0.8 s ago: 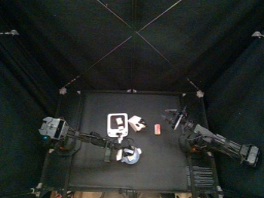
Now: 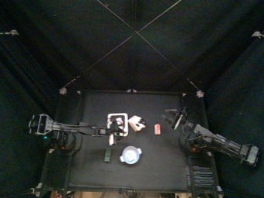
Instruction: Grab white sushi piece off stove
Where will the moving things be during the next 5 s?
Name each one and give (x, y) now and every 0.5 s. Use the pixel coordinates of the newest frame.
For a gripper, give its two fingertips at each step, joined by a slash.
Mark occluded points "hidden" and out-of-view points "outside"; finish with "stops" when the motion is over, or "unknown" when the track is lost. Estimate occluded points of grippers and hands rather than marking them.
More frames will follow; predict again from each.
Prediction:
left gripper: (123, 125)/(123, 132) (121, 122)/(122, 129) (120, 119)/(120, 126) (119, 118)/(120, 126) (118, 118)/(120, 126) (118, 118)/(121, 126) (119, 118)/(122, 125) (121, 117)/(123, 125) (122, 116)/(124, 125) stops

